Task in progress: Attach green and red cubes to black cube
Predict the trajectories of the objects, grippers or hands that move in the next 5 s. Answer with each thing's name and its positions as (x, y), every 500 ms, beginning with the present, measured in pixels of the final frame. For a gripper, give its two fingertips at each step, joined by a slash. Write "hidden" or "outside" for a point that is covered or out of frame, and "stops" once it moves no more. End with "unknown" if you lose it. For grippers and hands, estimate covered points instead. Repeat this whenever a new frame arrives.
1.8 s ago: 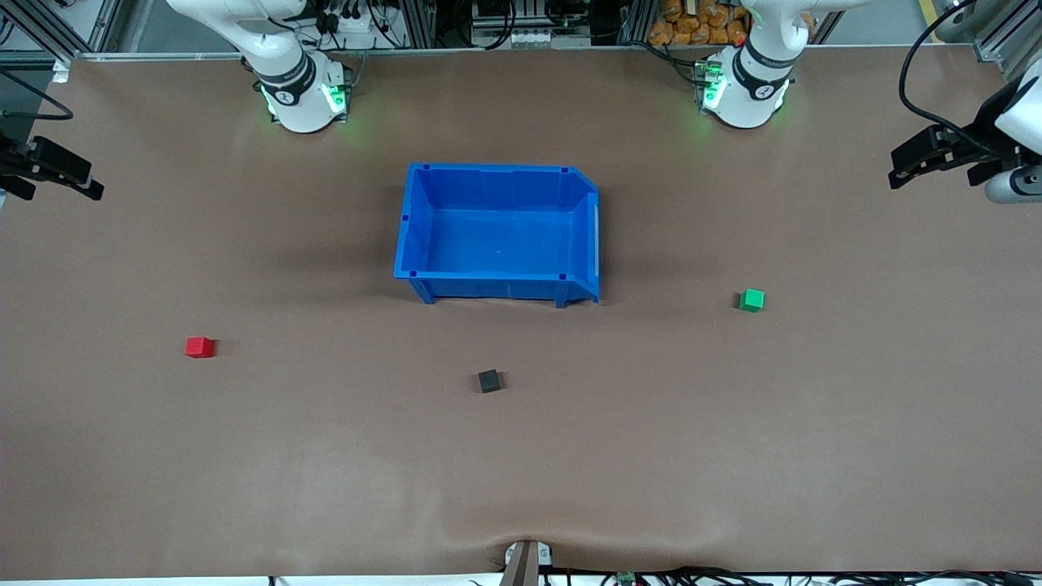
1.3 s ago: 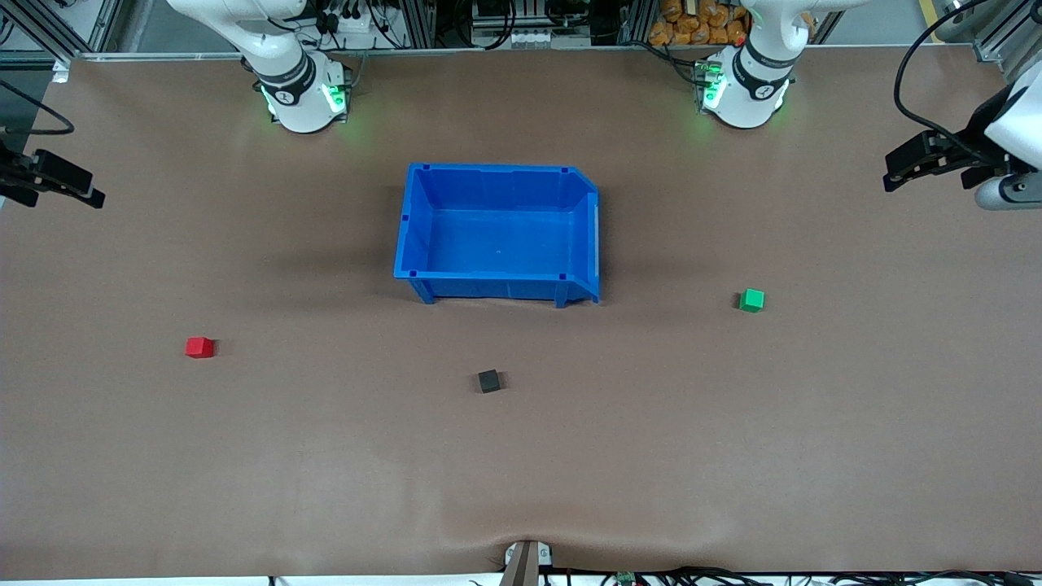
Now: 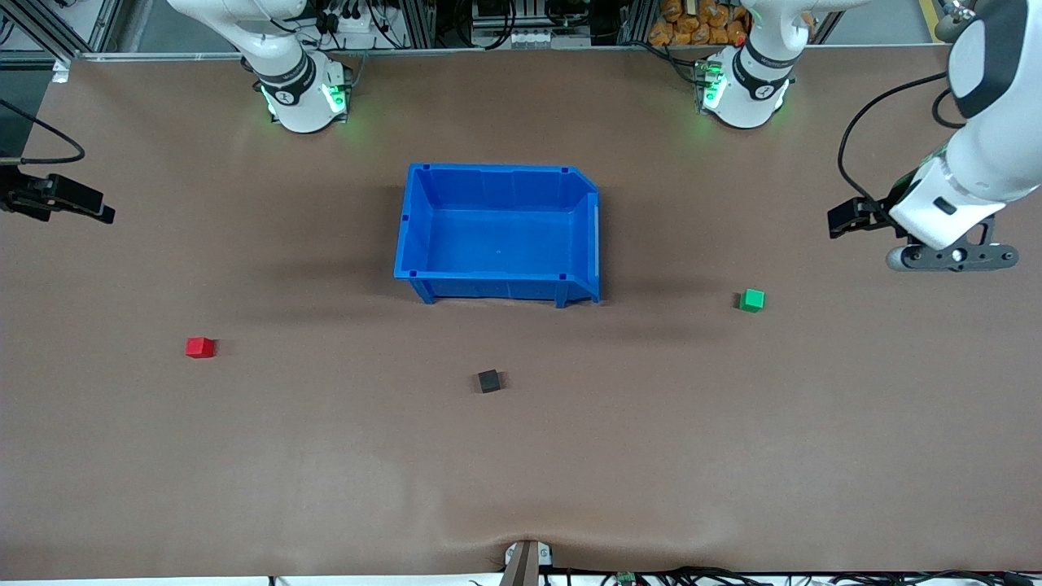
left gripper: (112, 216)/(101, 199) (112, 225)/(101, 208) (112, 233)/(101, 217) (113, 240)/(101, 225) (113, 246)/(102, 231) (114, 252)/(102, 237) (114, 254)/(103, 239) (114, 254)/(103, 239) (115, 255)/(105, 240) (122, 265)/(113, 252) (127, 274)/(119, 263)
right gripper: (830, 233)/(829, 215) (801, 253)/(799, 238) (771, 273)/(770, 260) (753, 286)/(752, 274) (743, 293)/(742, 282) (732, 301)/(732, 289) (729, 304)/(729, 294) (733, 306)/(733, 295) (738, 307)/(738, 296) (739, 310)/(740, 299) (737, 319)/(744, 305)

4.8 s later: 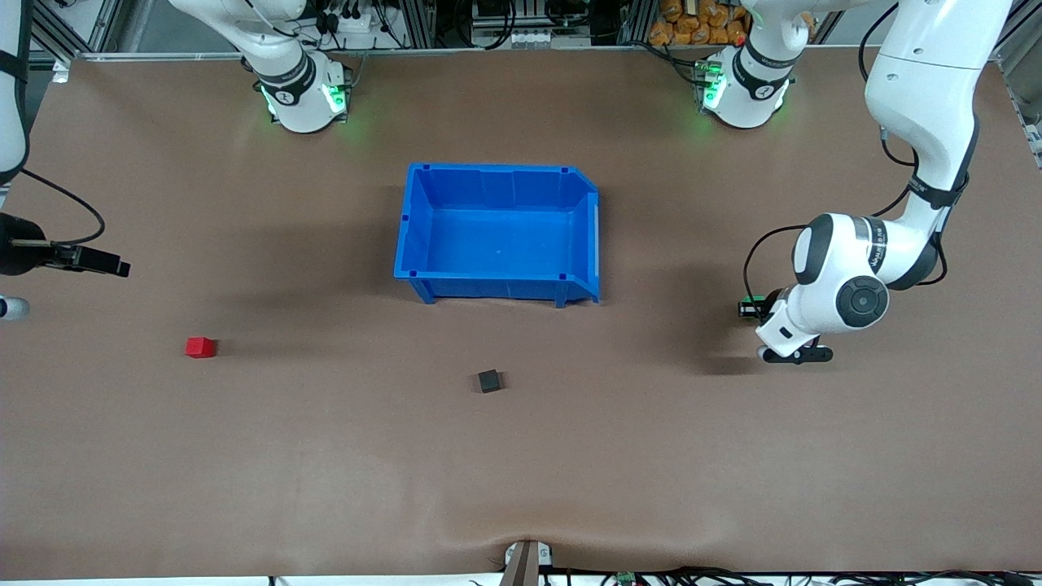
green cube: (751, 303) (742, 314) (716, 331) (676, 344) (640, 351) (615, 360) (593, 370) (570, 377) (547, 382) (530, 380) (519, 379)
left gripper: (127, 272)/(119, 260) (131, 281)/(123, 270) (140, 294)/(132, 283) (148, 304)/(140, 294) (155, 314)/(149, 305) (163, 325)/(158, 315) (172, 336)/(167, 326) (180, 342)/(176, 333) (189, 348)/(184, 338) (194, 352)/(189, 342) (201, 356)/(195, 345)
right gripper: (739, 313)/(741, 301) (737, 330)/(746, 310) (722, 353)/(731, 321) (685, 367)/(694, 331) (648, 372)/(657, 338) (623, 381)/(630, 346) (599, 390)/(605, 356) (576, 394)/(579, 361) (554, 397)/(554, 366) (538, 393)/(536, 365) (527, 392)/(524, 365)

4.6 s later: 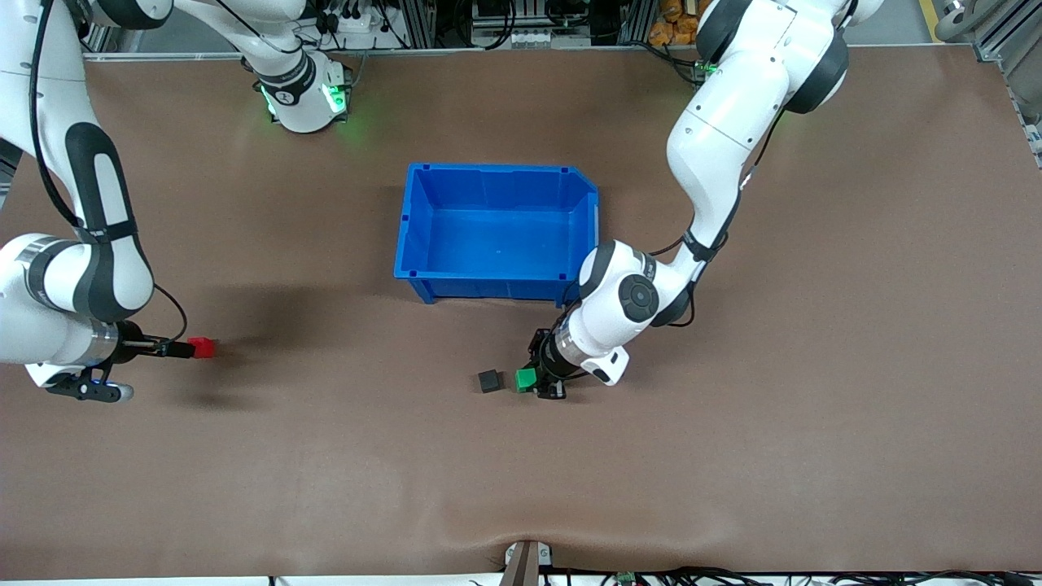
green cube: (526, 379) (516, 379) (513, 379) (510, 379) (508, 379) (506, 378) stops
red cube: (200, 347) (200, 347) (200, 347) (200, 347) (200, 347) (200, 347) (200, 347) (203, 347) (216, 344) (222, 342) (228, 341)
left gripper: (195, 353)/(190, 343) (204, 356)/(197, 345) (207, 356)/(200, 345) (207, 356)/(201, 344) (207, 355)/(202, 344) (206, 355)/(202, 343) (206, 355)/(201, 343) (207, 357)/(201, 342) (218, 356)/(210, 338) (223, 354)/(213, 336) (227, 353)/(217, 333)
right gripper: (534, 392)/(531, 365) (524, 392)/(521, 365) (519, 392)/(518, 365) (517, 392)/(515, 365) (514, 392)/(513, 365) (512, 391)/(510, 363) (511, 389)/(508, 359) (505, 392)/(505, 353) (531, 398)/(543, 350) (588, 384)/(608, 342) (670, 365)/(697, 318)

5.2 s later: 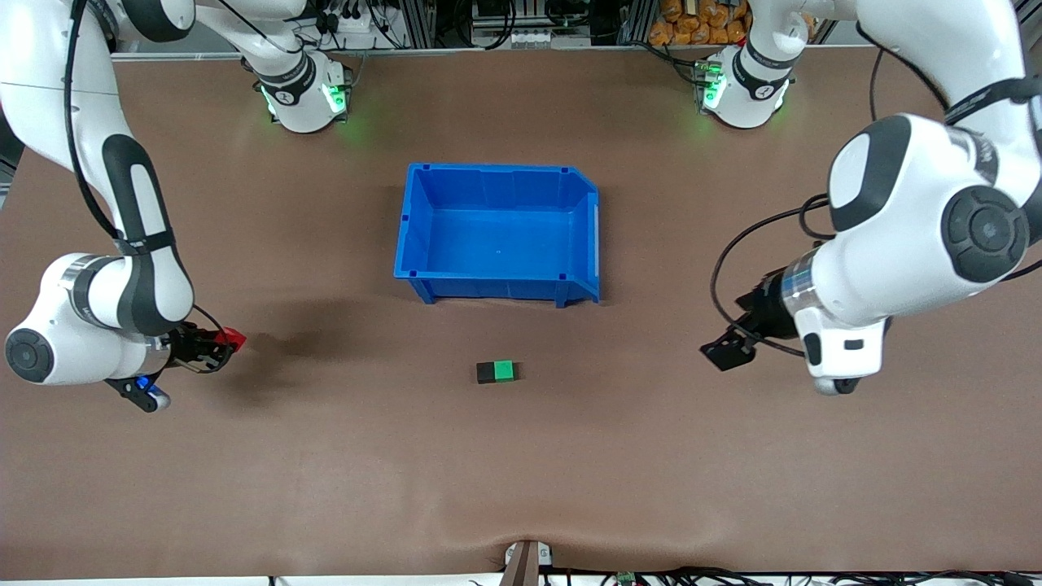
red cube: (231, 340) (251, 341) (271, 342) (289, 341) (307, 340) (321, 340) (338, 339) (357, 342) (376, 346) (396, 350) (409, 355)
left gripper: (230, 353)/(220, 332) (250, 354)/(240, 332) (271, 355)/(259, 332) (289, 355)/(278, 331) (307, 355)/(297, 331) (321, 355)/(309, 330) (338, 355)/(326, 328) (357, 358)/(346, 331) (376, 361)/(366, 335) (396, 365)/(386, 339) (407, 368)/(399, 342)
right gripper: (708, 358)/(738, 306) (774, 331)/(810, 285) (840, 303)/(882, 263) (871, 258)/(898, 223) (895, 209)/(904, 180) (875, 207)/(879, 181) (871, 207)/(874, 181) (871, 210)/(874, 184) stops

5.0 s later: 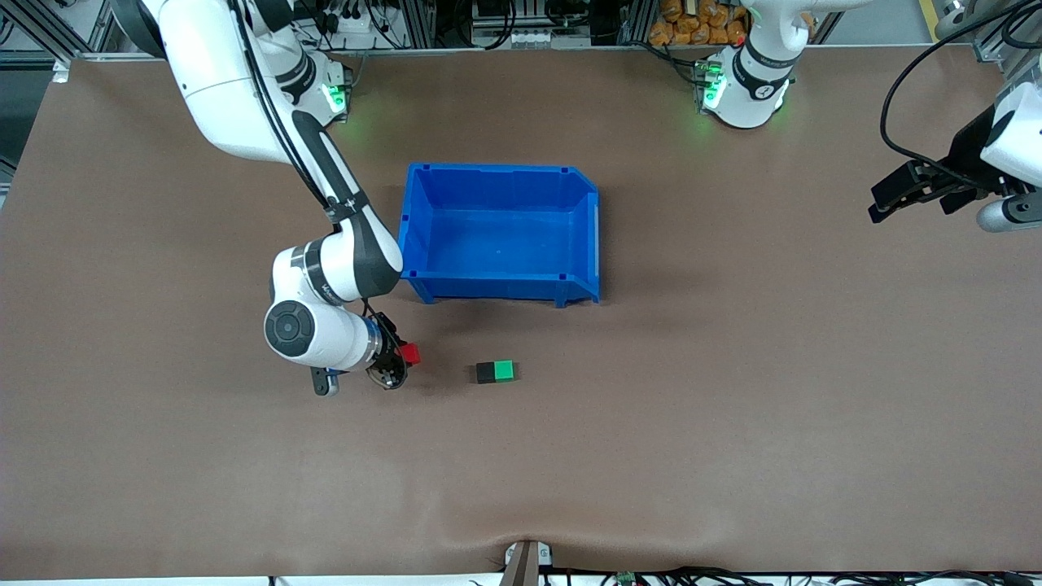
red cube: (409, 355) (417, 358) (428, 368) (438, 369) (447, 372) (455, 375) (459, 377) stops
left gripper: (407, 368)/(399, 342) (414, 374)/(407, 345) (423, 383)/(422, 353) (433, 385)/(433, 355) (441, 388)/(442, 357) (447, 391)/(450, 360) (451, 393)/(454, 362) (456, 394)/(459, 363) (458, 396)/(462, 361) (459, 399)/(465, 358) (459, 404)/(465, 354)

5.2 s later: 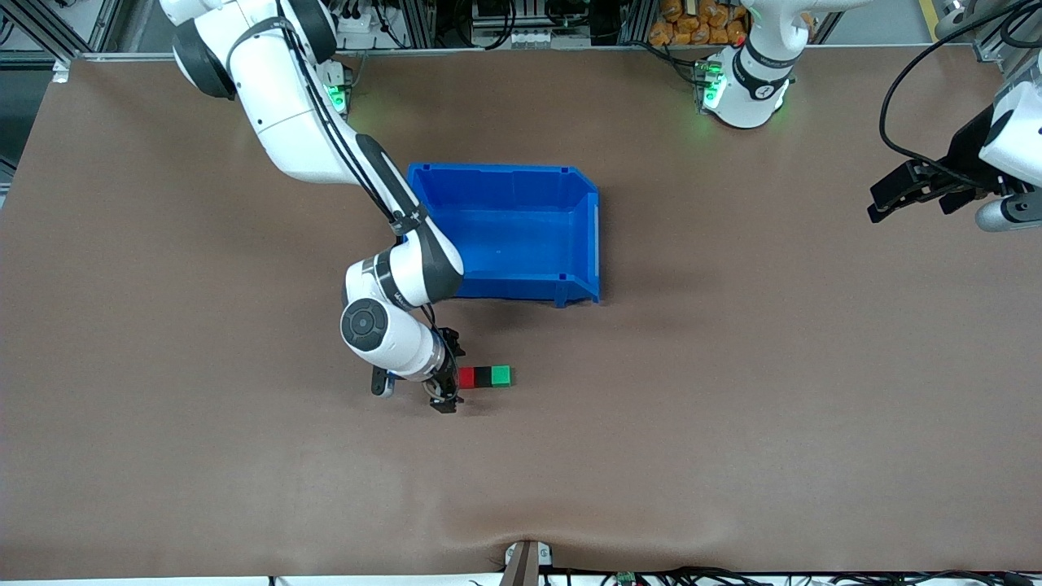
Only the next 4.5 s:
left gripper: (459, 407)/(464, 353) (456, 409)/(461, 353) (450, 403)/(455, 346) (445, 402)/(449, 343) (430, 402)/(428, 341) (400, 400)/(392, 339) (369, 397)/(356, 336) (333, 388)/(317, 329) (295, 376)/(275, 318) (269, 363)/(244, 309)

